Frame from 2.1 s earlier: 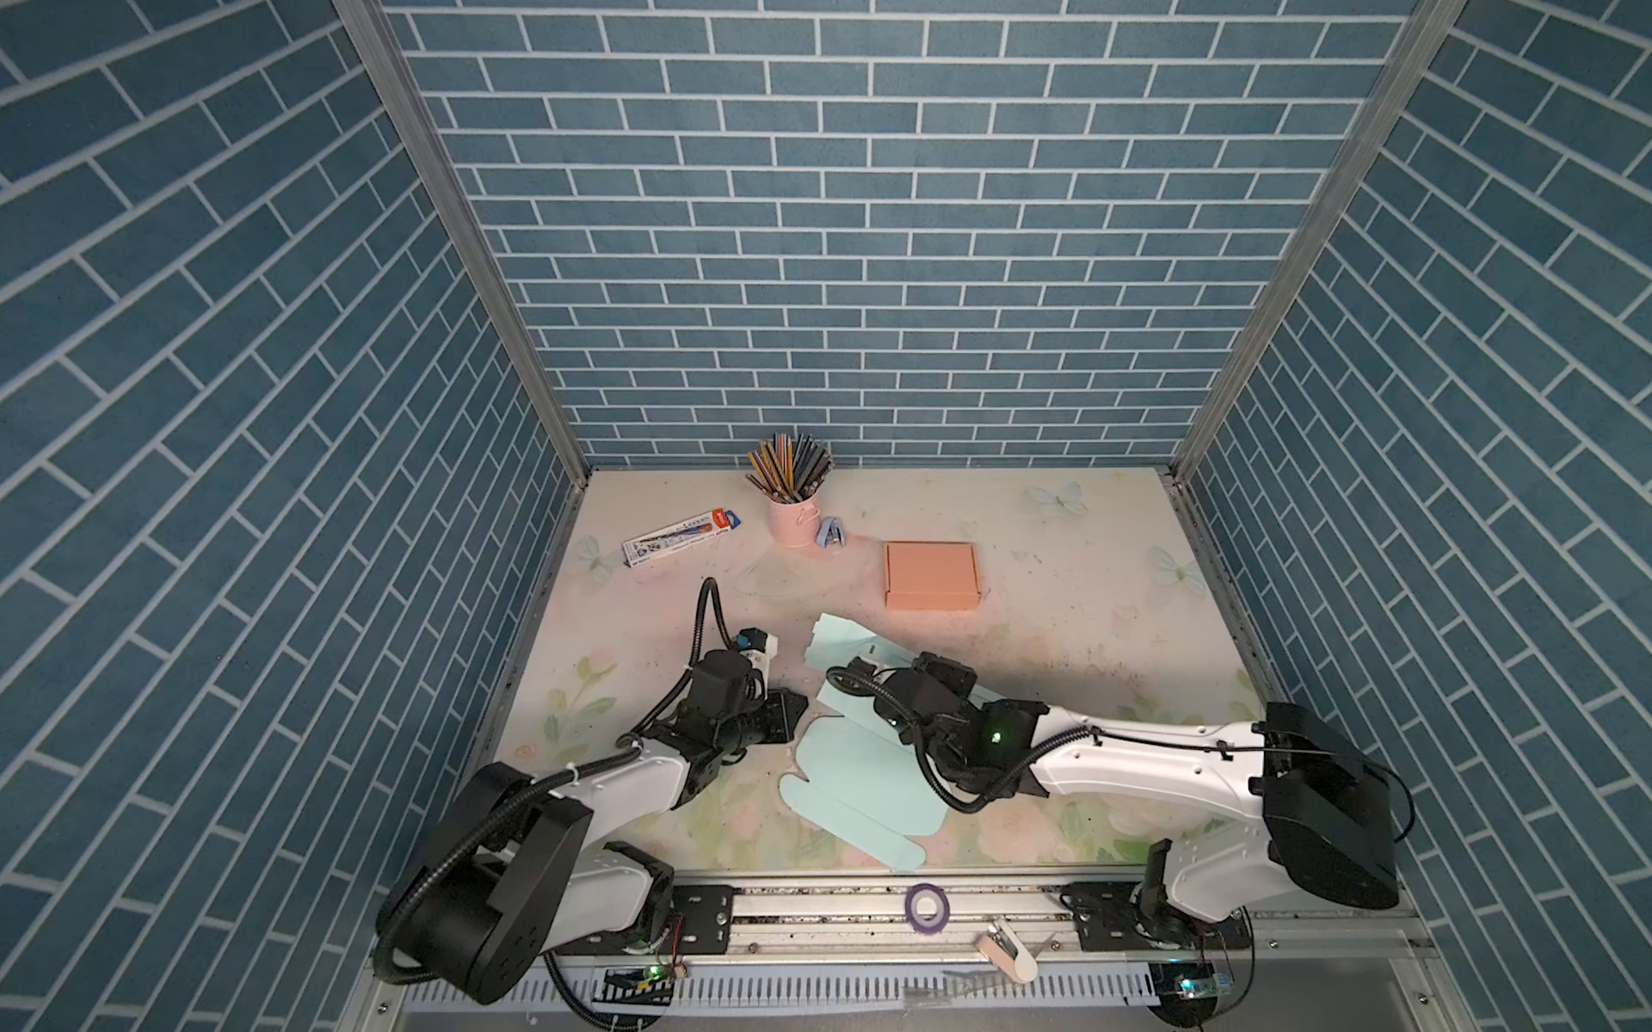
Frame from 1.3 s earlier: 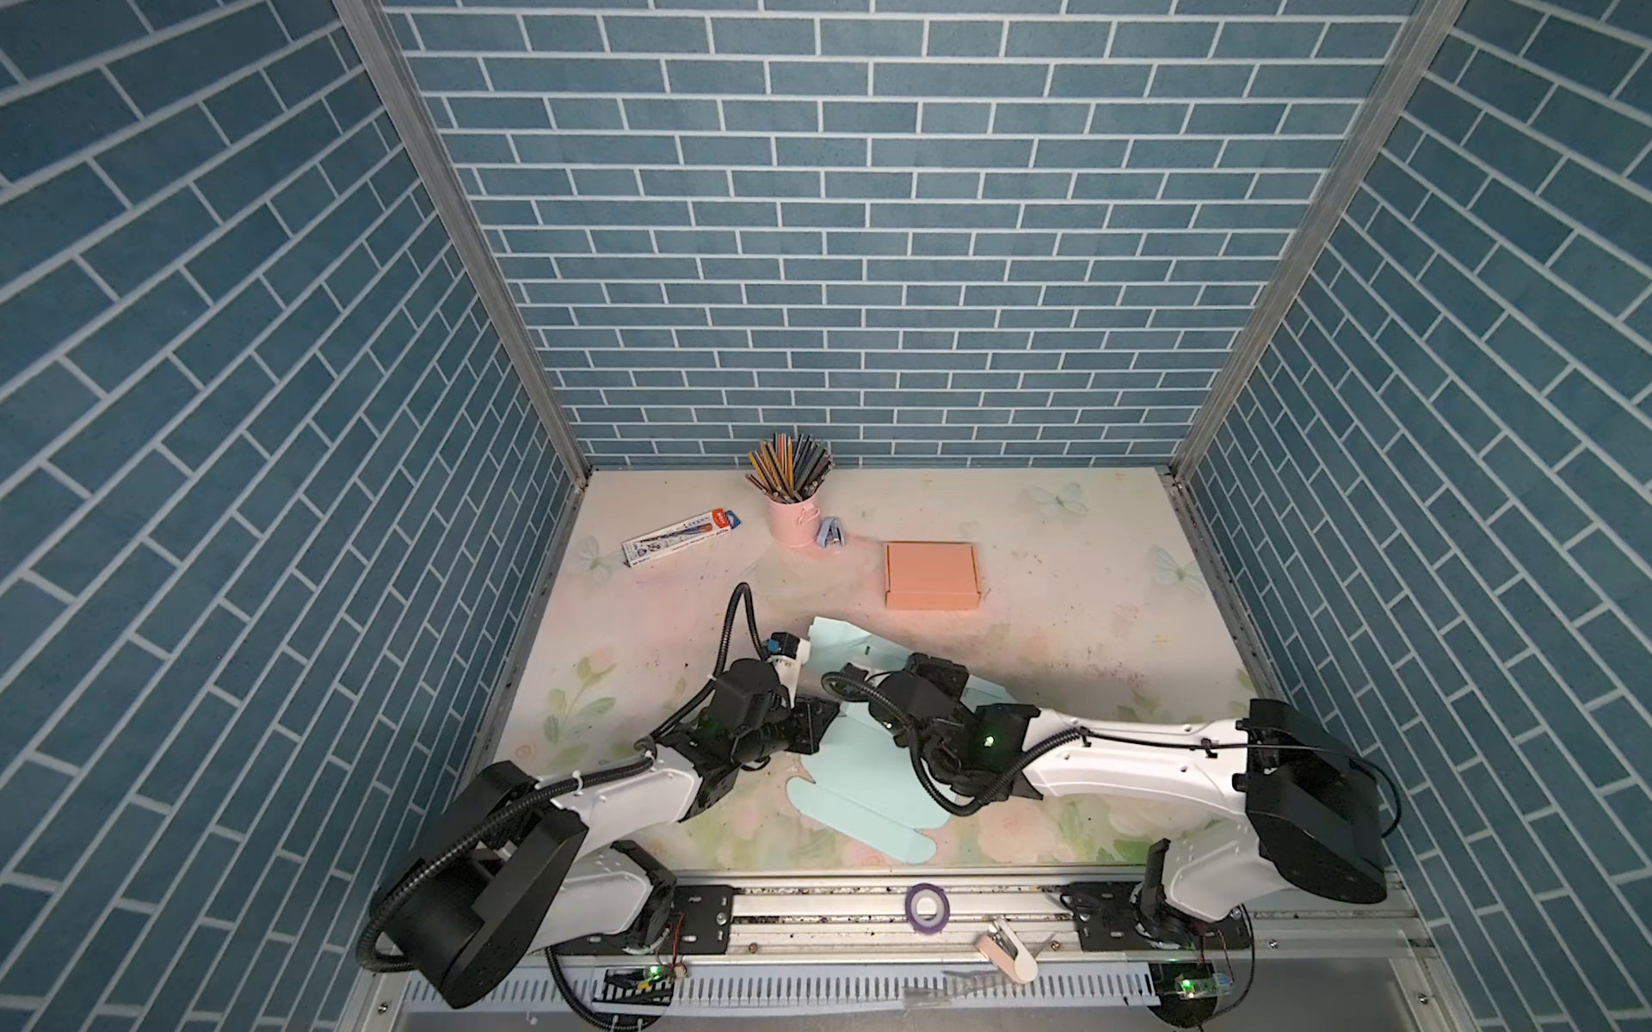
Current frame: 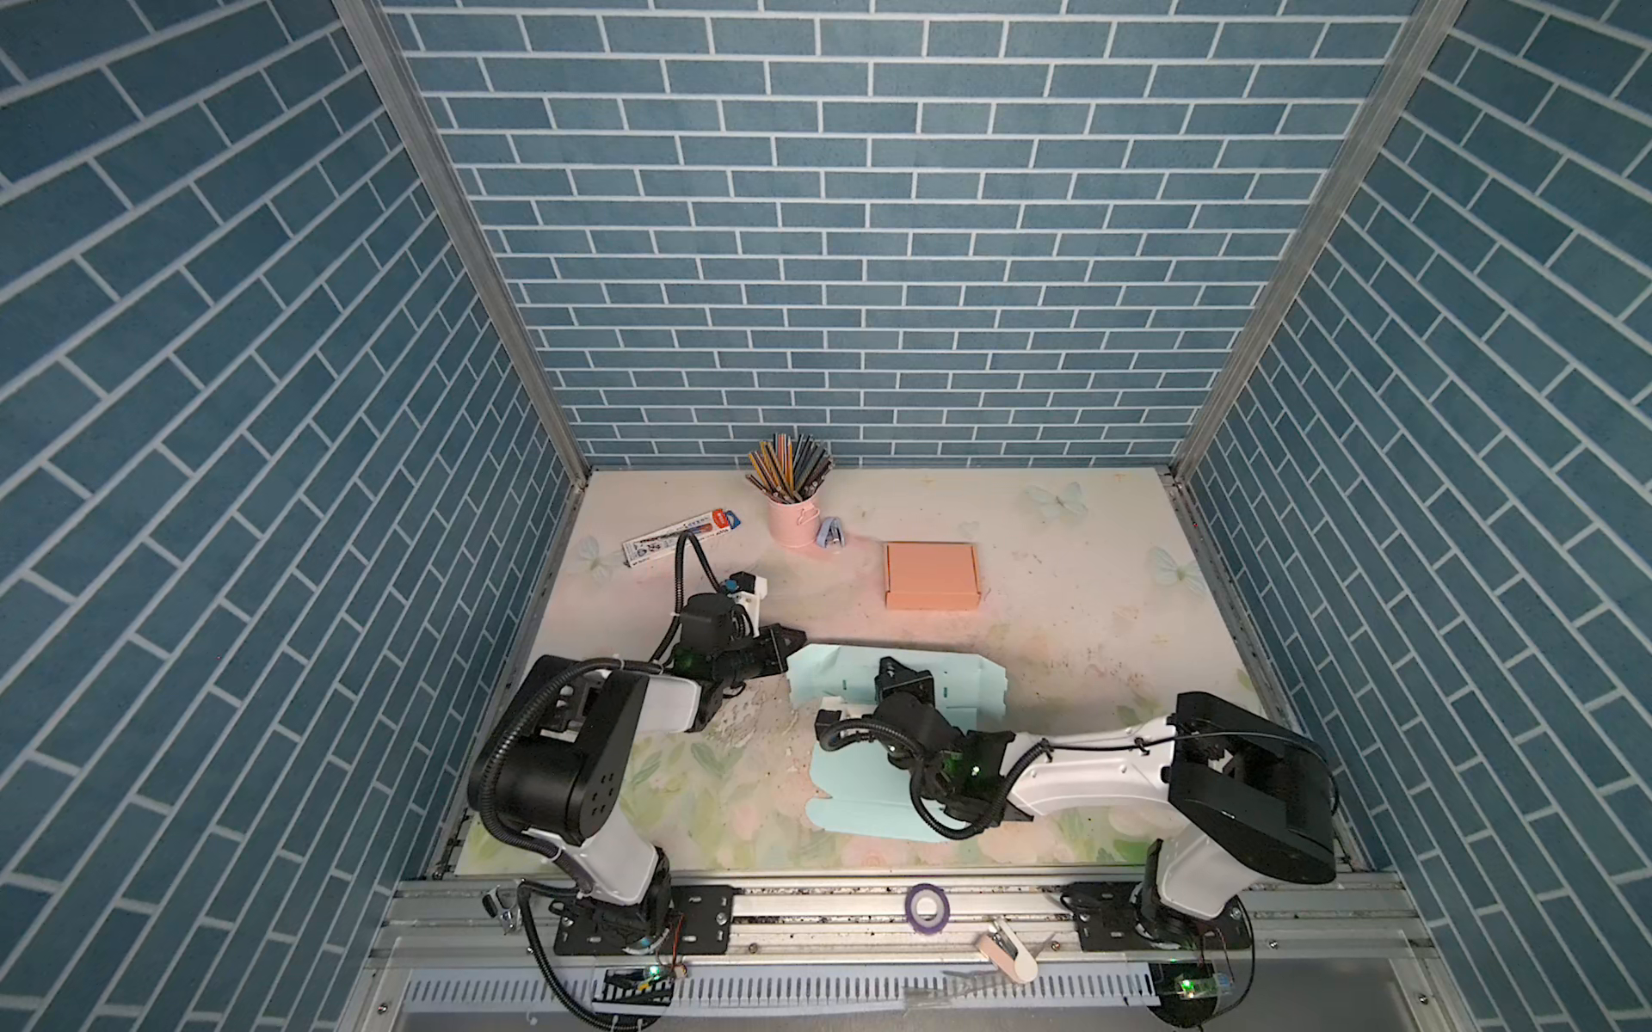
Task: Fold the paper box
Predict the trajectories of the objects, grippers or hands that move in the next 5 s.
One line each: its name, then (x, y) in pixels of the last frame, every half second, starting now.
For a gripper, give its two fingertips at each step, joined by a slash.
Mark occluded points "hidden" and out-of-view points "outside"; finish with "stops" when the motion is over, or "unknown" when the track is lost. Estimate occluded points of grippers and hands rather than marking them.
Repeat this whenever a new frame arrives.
robot's left gripper: (800, 637)/(805, 636) (813, 668)/(819, 668) (824, 681)/(830, 682) (826, 712)/(838, 716) (824, 697)/(842, 704) (837, 698)/(853, 707) (842, 694)/(854, 701) (846, 687)/(861, 696) stops
robot's right gripper: (886, 662)/(885, 661) (885, 660)/(885, 660) (884, 661)/(884, 660) (886, 665)/(886, 664) (885, 668)/(885, 668) (887, 673)/(887, 673) (892, 677)/(892, 676) (893, 686)/(893, 685) (885, 688)/(886, 684) (864, 730)/(868, 712) (901, 635)/(921, 616)

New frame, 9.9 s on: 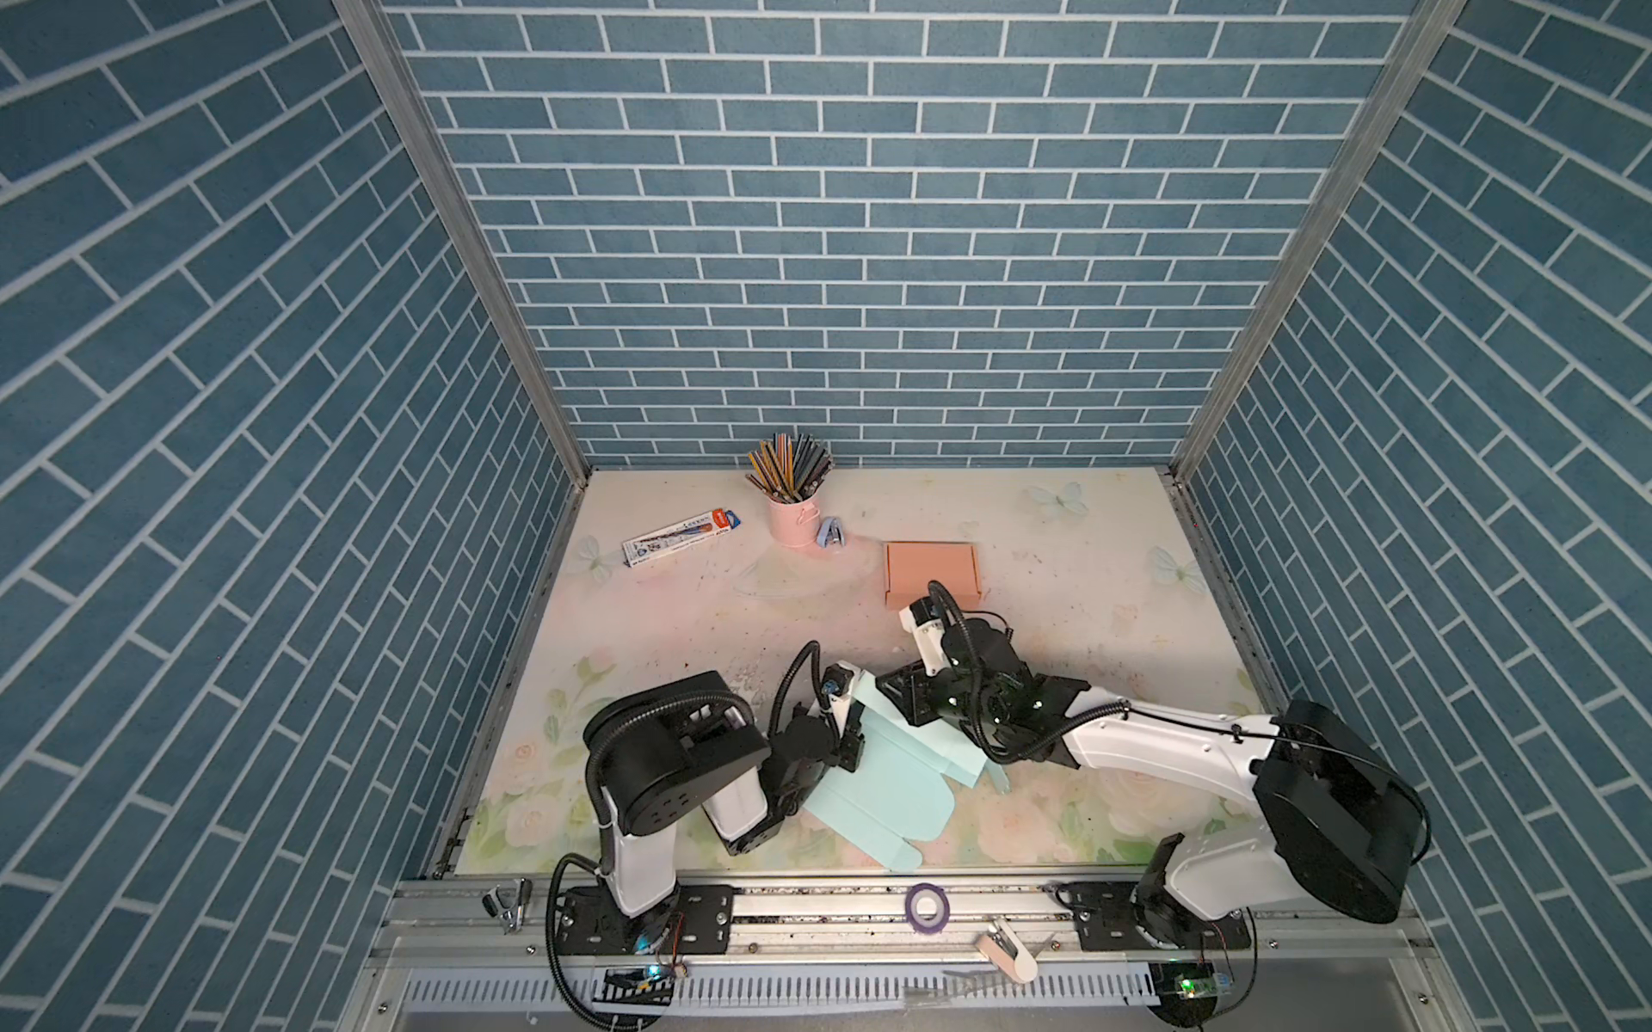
light blue paper box: (896, 766) (896, 766) (893, 766) (893, 766) (892, 765) (891, 764) (891, 749) (879, 722) (870, 729) stops
robot's left gripper: (853, 692)/(864, 698) (863, 687)/(868, 690) (859, 676)/(873, 683) (864, 679)/(869, 682) (857, 681)/(867, 687) (860, 686)/(867, 689) (855, 680)/(859, 682) (828, 649)/(832, 650) (808, 663)/(812, 664) stops
robot's right gripper: (878, 684)/(888, 681) (879, 682)/(889, 679) (883, 681)/(894, 678) (883, 680)/(894, 677) (884, 685)/(894, 682) (884, 686)/(895, 683) (916, 674)/(927, 670) (952, 666)/(954, 665) (965, 671)/(966, 670) (942, 681)/(942, 681) (931, 677)/(931, 676)

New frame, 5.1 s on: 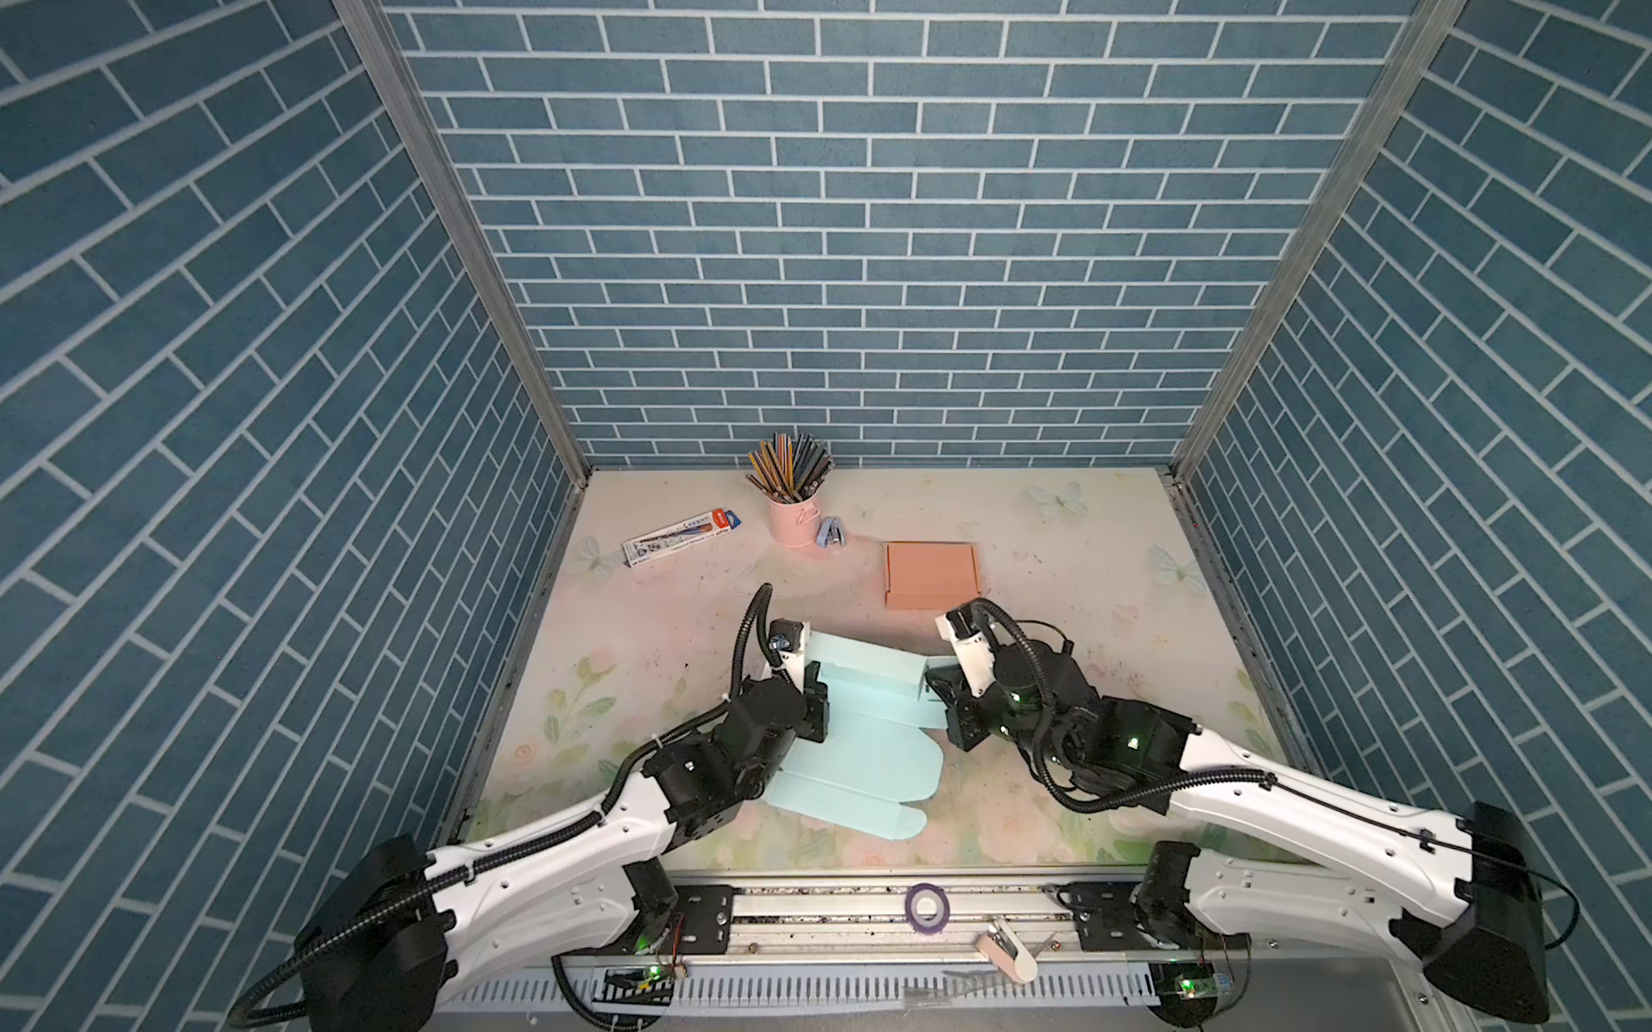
light blue paper box: (862, 730) (852, 715) (847, 713) (842, 712) (844, 702) (844, 702) (840, 706) (834, 708) (831, 719) stops
robot's left gripper: (815, 663)/(819, 663) (797, 648)/(801, 649) (792, 642)/(796, 642) (794, 644)/(798, 644) (793, 644)/(797, 644) (791, 646)/(795, 646) (788, 647)/(793, 647) (787, 650)/(791, 650) (777, 658)/(781, 658) (795, 662)/(799, 662) (796, 666)/(800, 666)
robot's right gripper: (927, 677)/(928, 676) (962, 691)/(980, 664) (959, 711)/(973, 677) (937, 696)/(950, 663) (919, 673)/(932, 649) (918, 670)/(924, 658) (900, 678)/(910, 657) (923, 689)/(932, 666) (989, 682)/(1003, 658) (924, 699)/(936, 675) (898, 703)/(908, 681)

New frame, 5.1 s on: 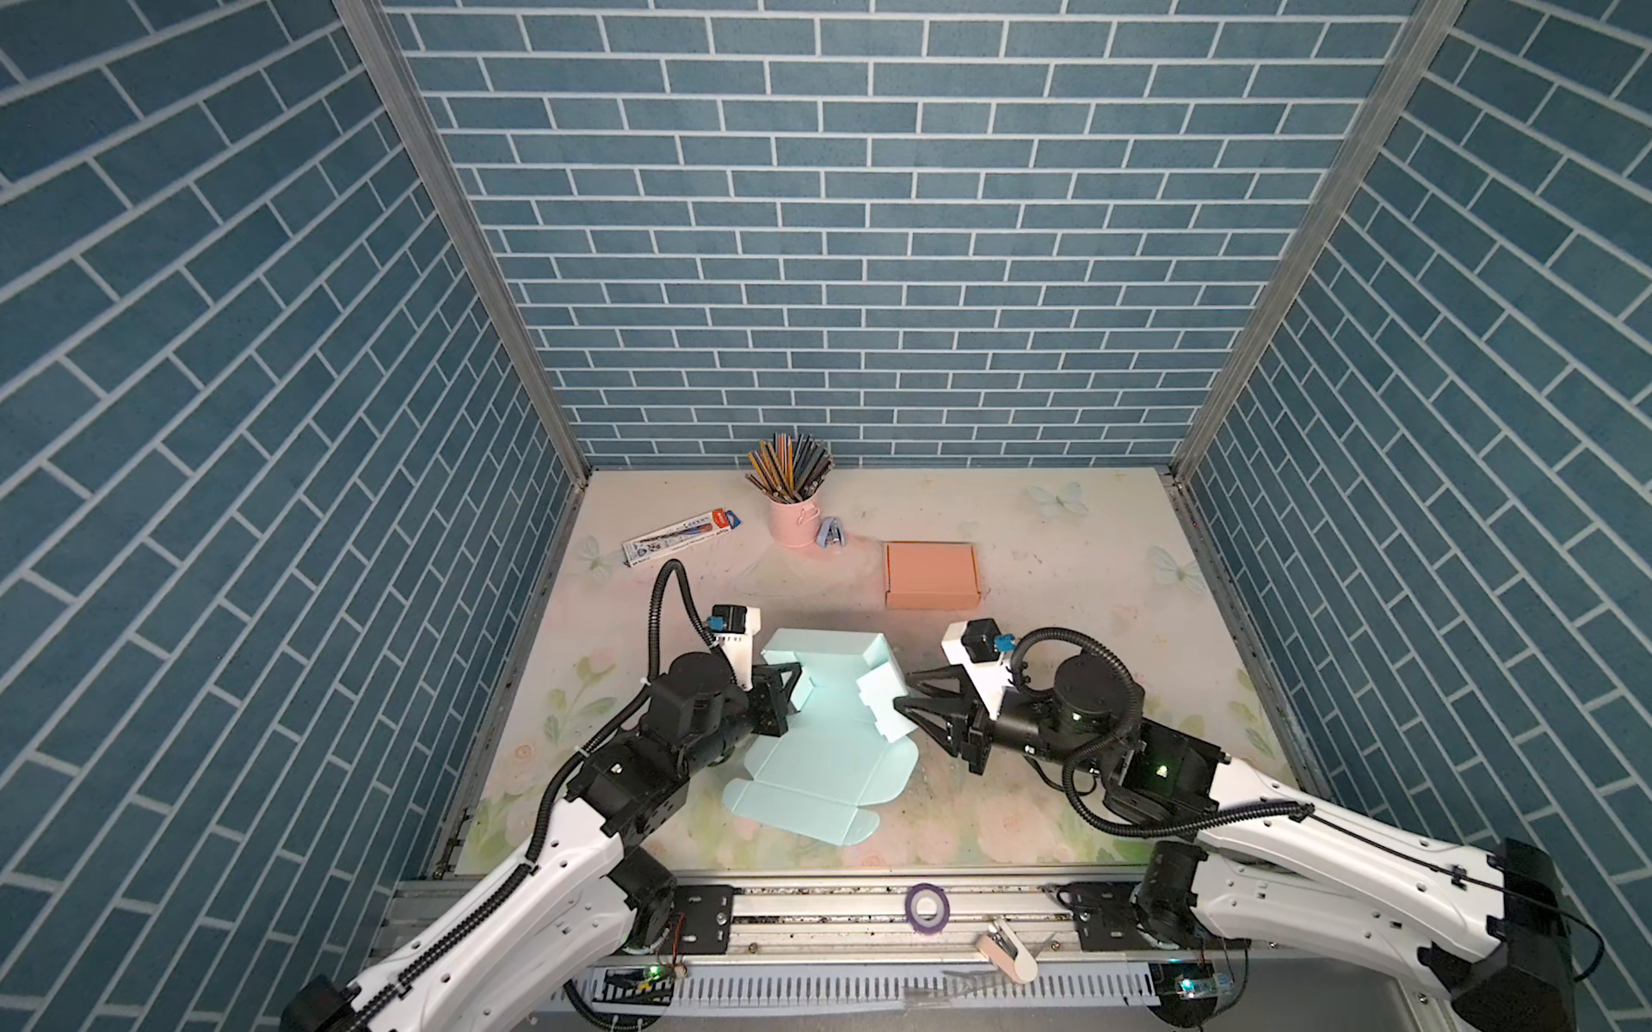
robot's left gripper: (796, 668)/(800, 668) (786, 674)/(790, 674) (769, 676)/(773, 676) (757, 675)/(761, 675) (762, 674)/(765, 674) (773, 669)/(777, 668) (785, 663)/(789, 663) stops
robot's right gripper: (895, 702)/(905, 681) (875, 694)/(887, 677) (857, 677)/(872, 664) (846, 662)/(860, 652) (852, 655)/(867, 646) (866, 646)/(879, 639) (881, 632)/(890, 628) (885, 625)/(890, 623) (882, 627)/(894, 621) (879, 637)/(903, 625) (896, 672)/(934, 651)

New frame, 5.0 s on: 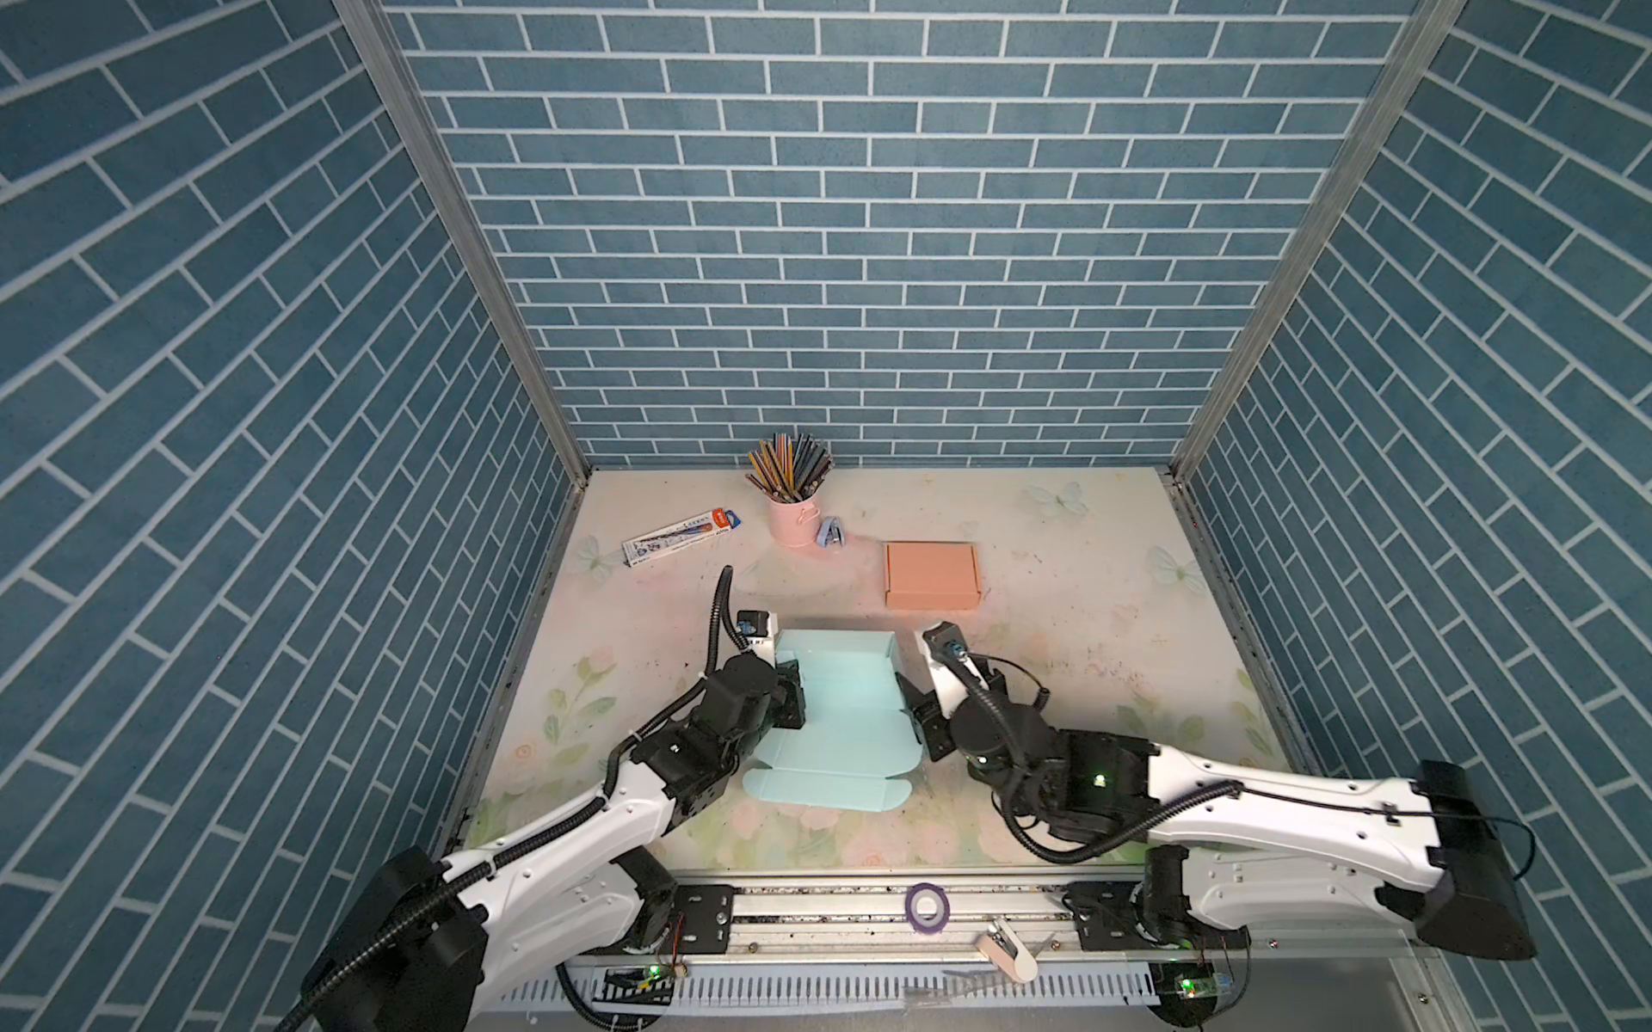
light blue paper box: (836, 720) (839, 742) (850, 759) (856, 767) (863, 774) (871, 768) (884, 759) (910, 741) (930, 727) stops
robot's left gripper: (792, 665)/(797, 665) (816, 673)/(822, 676) (842, 688)/(848, 692) (859, 699)/(866, 705) (845, 695)/(867, 712) (805, 704)/(854, 730) (756, 703)/(815, 718) (773, 719)/(830, 726) (816, 736)/(863, 735) (845, 746)/(875, 742) (868, 743)/(890, 738)
robot's right gripper: (899, 673)/(938, 652) (927, 645)/(961, 627) (890, 683)/(920, 664) (879, 701)/(909, 681) (864, 710)/(907, 673) (872, 729)/(917, 685) (911, 711)/(943, 687) (946, 698)/(974, 688) (959, 683)/(986, 679) stops

